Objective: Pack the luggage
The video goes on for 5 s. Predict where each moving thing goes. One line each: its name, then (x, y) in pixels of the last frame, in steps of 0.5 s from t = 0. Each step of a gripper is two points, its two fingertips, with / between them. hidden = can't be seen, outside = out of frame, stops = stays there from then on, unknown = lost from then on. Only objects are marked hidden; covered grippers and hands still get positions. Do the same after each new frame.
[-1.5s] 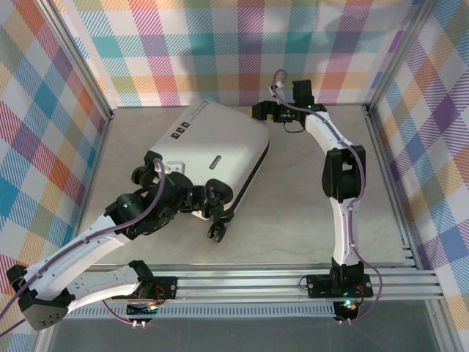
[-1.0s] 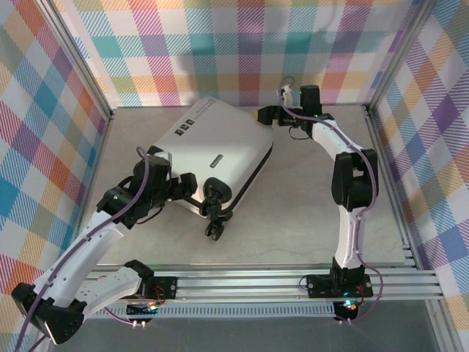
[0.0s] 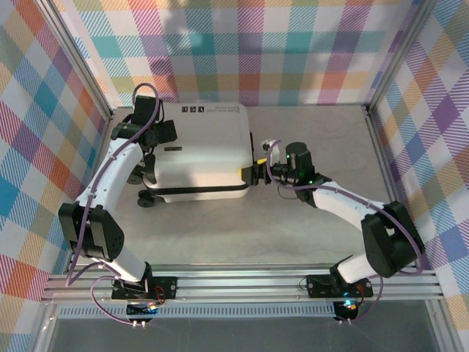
robot's left gripper: (145, 136)/(170, 131) (154, 136)/(179, 132) (125, 173)/(150, 161) (120, 188)/(139, 165) (123, 185)/(135, 160) (128, 177)/(137, 157) (130, 161)/(135, 152) (132, 150)/(138, 142) stops
robot's right gripper: (238, 172)/(251, 165) (256, 179)/(268, 174) (263, 176)/(275, 174) (262, 180)/(274, 178) (263, 184)/(274, 182) (261, 188)/(273, 186) (256, 193)/(268, 188) (246, 210)/(254, 201) (243, 205)/(250, 197) (239, 199)/(244, 192) (242, 197)/(242, 196)

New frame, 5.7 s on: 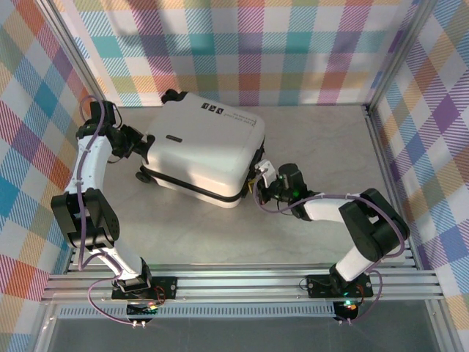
white hard-shell wheeled suitcase: (204, 148) (205, 148) (206, 148) (211, 150) (218, 153) (226, 152) (232, 144) (234, 133) (237, 135) (240, 138) (242, 139)
robot's left gripper: (134, 148)/(140, 140) (135, 148)/(141, 140) (136, 148)/(142, 139) (137, 147)/(142, 139) (140, 150)/(146, 141) (154, 154)/(160, 145) (166, 144)/(172, 135) (171, 136)/(176, 127) (176, 146)/(181, 136) (178, 149)/(183, 139) (175, 155)/(192, 144)
robot's right gripper: (250, 183)/(250, 182) (260, 163)/(260, 163) (267, 150)/(267, 150) (283, 139)/(292, 139) (282, 144)/(297, 146) (277, 149)/(293, 153) (276, 127)/(290, 133) (275, 107)/(288, 115) stops

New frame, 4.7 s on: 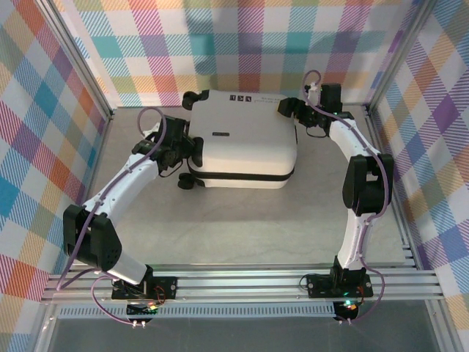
robot's left gripper: (177, 154)/(188, 143) (174, 152)/(195, 139) (145, 142)/(172, 128) (130, 151)/(158, 138) (121, 178)/(147, 167) (131, 185)/(155, 175) (145, 178)/(168, 173) (149, 174)/(173, 172) stops
robot's right gripper: (277, 108)/(290, 115) (277, 107)/(291, 115) (289, 110)/(308, 113) (315, 142)/(339, 146) (324, 155)/(349, 162) (328, 157)/(353, 165) (329, 158)/(355, 165) (327, 163)/(352, 169) (319, 171)/(343, 173) (317, 172)/(340, 173) (308, 169)/(331, 168)

